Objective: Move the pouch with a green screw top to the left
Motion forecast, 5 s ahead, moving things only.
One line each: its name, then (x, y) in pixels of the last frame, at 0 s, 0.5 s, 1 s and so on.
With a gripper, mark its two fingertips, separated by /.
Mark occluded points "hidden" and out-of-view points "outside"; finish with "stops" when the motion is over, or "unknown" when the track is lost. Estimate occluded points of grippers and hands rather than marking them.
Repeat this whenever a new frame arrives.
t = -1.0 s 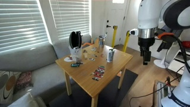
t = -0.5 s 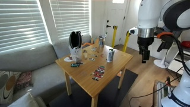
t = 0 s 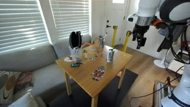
pouch with green screw top: (110, 56) (110, 56) (110, 56) (110, 56) (110, 56) (111, 53) (111, 49) (112, 45) (111, 44) (93, 58) (83, 69)
gripper: (134, 40)/(137, 48) (125, 36)/(129, 42) (122, 35)/(127, 41) (109, 42)/(112, 48) (108, 52)/(112, 57) (111, 52)/(114, 56) (112, 52)/(113, 53) (112, 44)/(113, 45) (113, 42)/(114, 42) (93, 56)/(93, 56) (84, 64)/(85, 65)

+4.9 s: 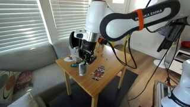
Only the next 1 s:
gripper: (84, 64)/(85, 65) (83, 65)/(84, 66) (81, 67)/(83, 69)

